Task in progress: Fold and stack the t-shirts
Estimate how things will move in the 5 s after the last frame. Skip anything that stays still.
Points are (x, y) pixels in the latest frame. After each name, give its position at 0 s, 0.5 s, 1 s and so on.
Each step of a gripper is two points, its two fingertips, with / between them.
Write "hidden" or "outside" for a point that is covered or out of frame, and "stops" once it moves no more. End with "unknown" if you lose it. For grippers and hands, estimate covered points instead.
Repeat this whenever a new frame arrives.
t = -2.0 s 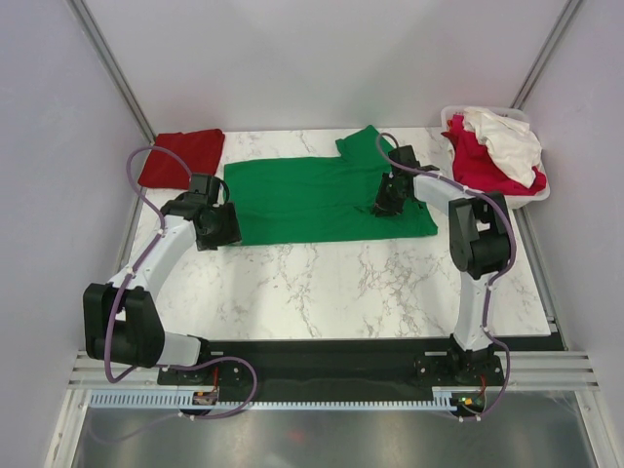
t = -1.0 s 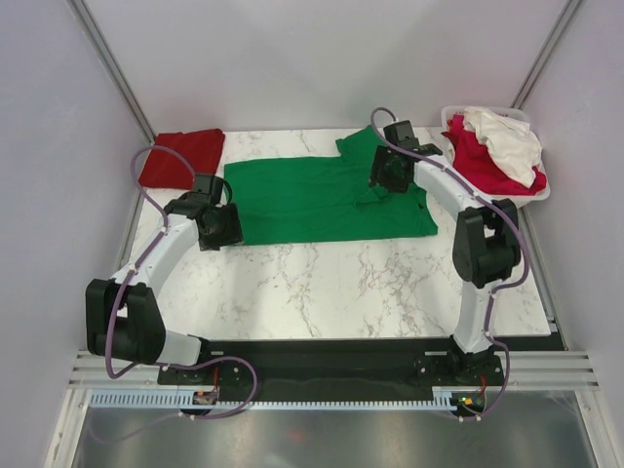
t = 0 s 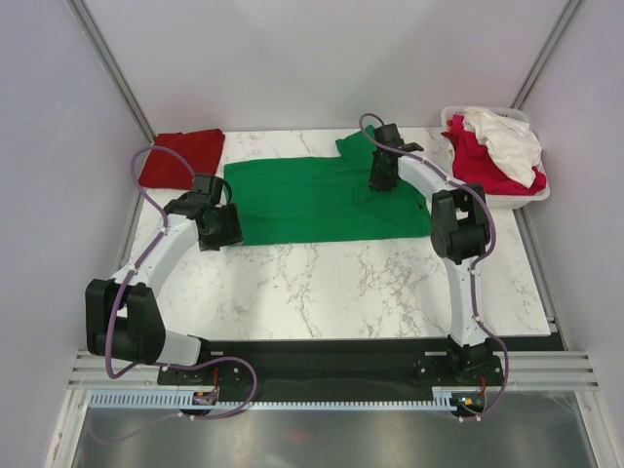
green t-shirt: (332, 196) (332, 196) (332, 196) (332, 196) (332, 196) (333, 197) (334, 210) (337, 235) stops
robot's left gripper: (220, 247)/(240, 243) (220, 247)/(240, 243) (219, 255)/(245, 246) (217, 258)/(240, 242) (215, 248)/(233, 233) (226, 236)/(226, 236) (224, 255)/(224, 255) (218, 279)/(231, 265) (196, 233)/(223, 218) (198, 251)/(225, 237) (199, 252)/(226, 239)
robot's right gripper: (374, 188)/(379, 189) (350, 162)/(361, 165) (401, 185)/(427, 195) (414, 227)/(437, 242) (420, 226)/(428, 232) (424, 228)/(424, 228) (429, 251)/(429, 252) (430, 269)/(451, 286) (411, 176)/(439, 191) (377, 152)/(400, 159) (380, 159)/(396, 163)

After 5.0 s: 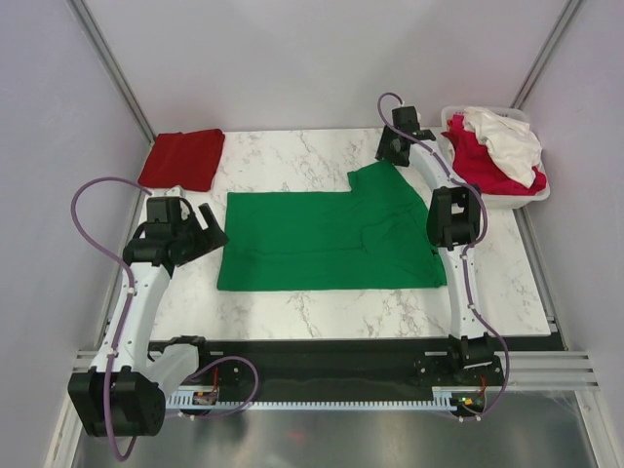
green t-shirt: (337, 235) (337, 235) (337, 235) (337, 235) (337, 235) (337, 235) (336, 235) (335, 239) (334, 251) (334, 255) (334, 256)
robot's left gripper: (199, 252)/(226, 239) (202, 251)/(229, 238) (220, 190)/(237, 181) (225, 195)/(239, 187) (234, 194)/(237, 192) (238, 195)/(238, 195) (238, 191)/(238, 191) (233, 204)/(233, 204) (225, 214)/(225, 214) (223, 224)/(223, 224) (194, 246)/(221, 237)
robot's right gripper: (380, 159)/(395, 163) (387, 162)/(387, 162) (384, 163)/(384, 163) (383, 163)/(383, 163) (384, 163)/(384, 163) (386, 168)/(386, 168) (392, 162)/(392, 162) (408, 182)/(408, 182) (422, 212)/(422, 212) (433, 233)/(433, 233) (426, 249)/(456, 265)

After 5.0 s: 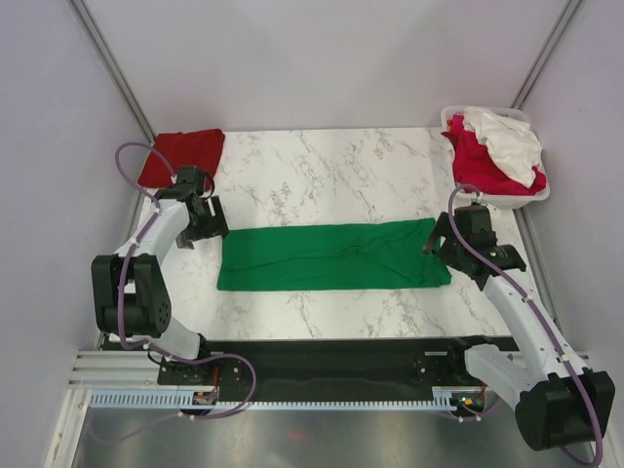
green t-shirt: (334, 256) (334, 256) (322, 246) (310, 228) (310, 228) (310, 228) (310, 228) (311, 229) (318, 233) stops
robot's left gripper: (194, 246)/(222, 237) (227, 247)/(252, 242) (245, 273)/(265, 268) (301, 306)/(326, 302) (284, 267)/(312, 263) (244, 267)/(270, 258) (246, 278)/(271, 270) (249, 282)/(272, 273) (262, 301)/(285, 296) (267, 324)/(287, 318) (280, 319)/(287, 317)
robot's right gripper: (427, 247)/(457, 262) (404, 265)/(431, 280) (375, 197)/(399, 210) (333, 141)/(349, 152) (363, 144)/(385, 155) (329, 275)/(353, 282) (321, 315)/(337, 319) (329, 313)/(330, 313) (347, 313)/(363, 317) (347, 314)/(368, 319) (343, 315)/(349, 317)

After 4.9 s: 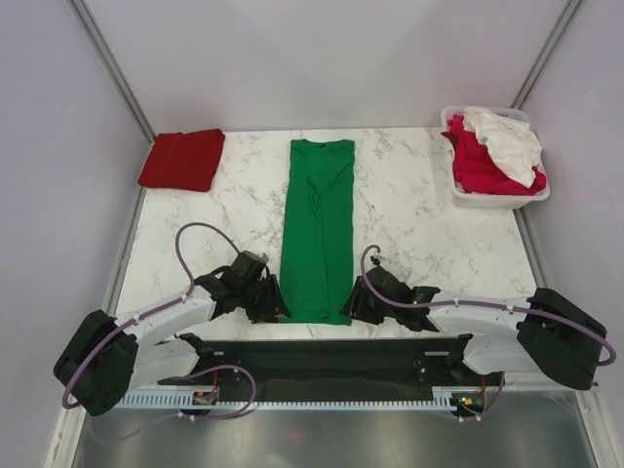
green t-shirt: (318, 233) (320, 236) (321, 236) (323, 215) (321, 207) (321, 204) (321, 204) (321, 204) (321, 204) (321, 204) (319, 220)
robot's left gripper: (278, 319)/(290, 315) (283, 319)/(283, 319) (285, 320)/(285, 320) (300, 260)/(300, 260) (293, 217)/(293, 217) (294, 204)/(294, 204) (268, 194)/(294, 191) (271, 256)/(295, 249) (277, 256)/(299, 248) (292, 258)/(292, 258) (287, 269)/(287, 269)
robot's right gripper: (341, 313)/(351, 316) (349, 319)/(349, 319) (356, 318)/(356, 318) (351, 254)/(351, 254) (351, 224)/(351, 224) (350, 209)/(350, 209) (353, 187)/(376, 193) (348, 248)/(368, 258) (343, 252)/(357, 260) (348, 260)/(348, 260) (353, 270)/(353, 270)

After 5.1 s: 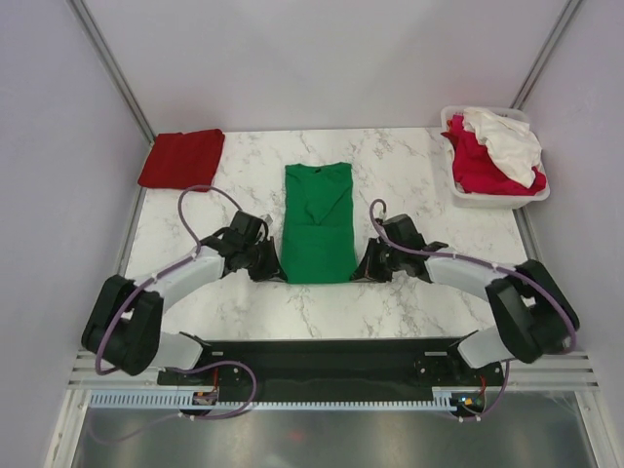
green t-shirt: (319, 225) (319, 240) (319, 232) stops
robot's left gripper: (285, 278)/(285, 278) (279, 273)/(279, 273) (286, 227)/(286, 227) (283, 201)/(300, 195) (265, 198)/(292, 188) (272, 224)/(296, 215) (272, 219)/(292, 213) (305, 254)/(320, 252) (298, 261)/(317, 258) (264, 210)/(291, 202) (275, 217)/(298, 208)
robot's right gripper: (352, 279)/(352, 279) (355, 276)/(355, 276) (355, 230)/(355, 230) (344, 189)/(364, 194) (352, 185)/(374, 191) (351, 258)/(360, 260) (352, 235)/(352, 235) (337, 255)/(337, 255) (353, 261)/(353, 261) (362, 254)/(384, 257) (351, 276)/(373, 279)

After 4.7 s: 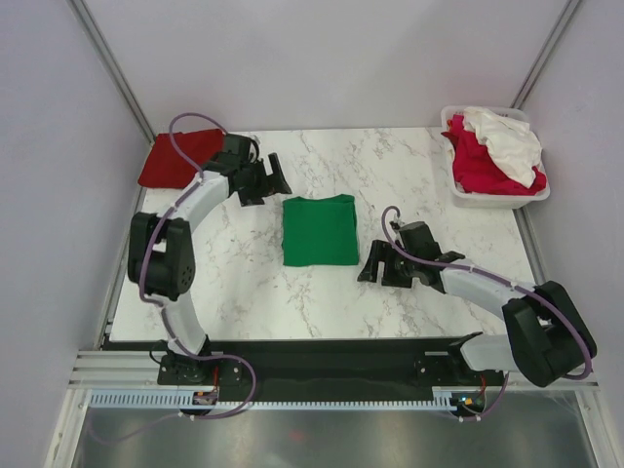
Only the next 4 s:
green t-shirt: (320, 231) (324, 233) (324, 230) (300, 209) (247, 177) (205, 156) (188, 154) stops
robot's left gripper: (265, 202)/(290, 192) (282, 218)/(302, 210) (311, 217)/(311, 217) (295, 183)/(295, 183) (242, 160)/(242, 160) (199, 127)/(199, 127) (162, 134)/(166, 131) (133, 137)/(157, 122) (134, 128)/(160, 109)
robot's right gripper: (359, 279)/(381, 283) (349, 275)/(370, 277) (349, 275)/(369, 277) (350, 277)/(370, 278) (349, 277)/(369, 278) (346, 277)/(366, 278) (345, 276)/(364, 277) (345, 276)/(365, 277) (349, 279)/(371, 279)

